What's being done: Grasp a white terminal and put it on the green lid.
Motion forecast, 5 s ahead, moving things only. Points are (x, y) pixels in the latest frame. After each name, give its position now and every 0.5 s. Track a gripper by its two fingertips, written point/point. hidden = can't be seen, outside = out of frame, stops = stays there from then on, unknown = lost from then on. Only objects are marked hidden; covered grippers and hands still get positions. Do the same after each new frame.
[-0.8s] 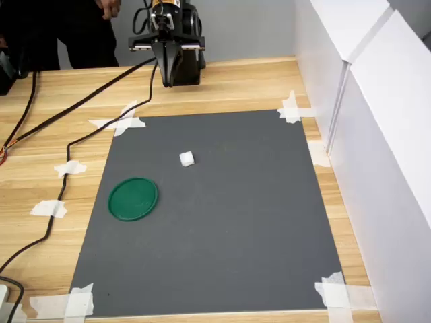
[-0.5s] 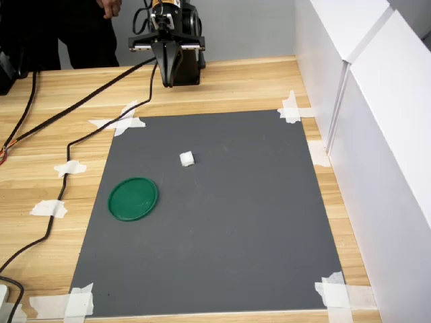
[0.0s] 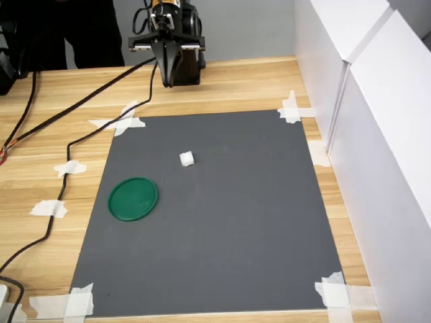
gripper: (169, 87)/(169, 87) (169, 87)/(169, 87) (169, 87)/(169, 87) (163, 73)/(163, 73) (157, 54)/(157, 54) (164, 57)/(159, 58) (190, 83)/(150, 93) (207, 124)/(169, 135) (209, 146)/(173, 156) (209, 151)/(173, 161) (208, 150)/(172, 159)

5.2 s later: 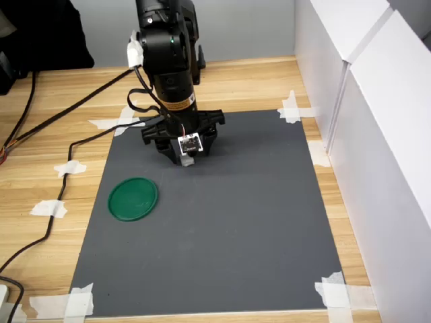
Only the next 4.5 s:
white terminal block: (187, 159) (187, 159) (187, 159) (184, 157) (156, 166) (134, 190) stops
gripper: (208, 150)/(172, 159) (200, 153)/(164, 162) (198, 154)/(168, 163) (191, 157)/(177, 161) (150, 166)/(132, 169) (143, 187)/(127, 190) (147, 186)/(119, 192) (149, 156)/(129, 159) (168, 98)/(168, 98) (174, 91)/(174, 91)

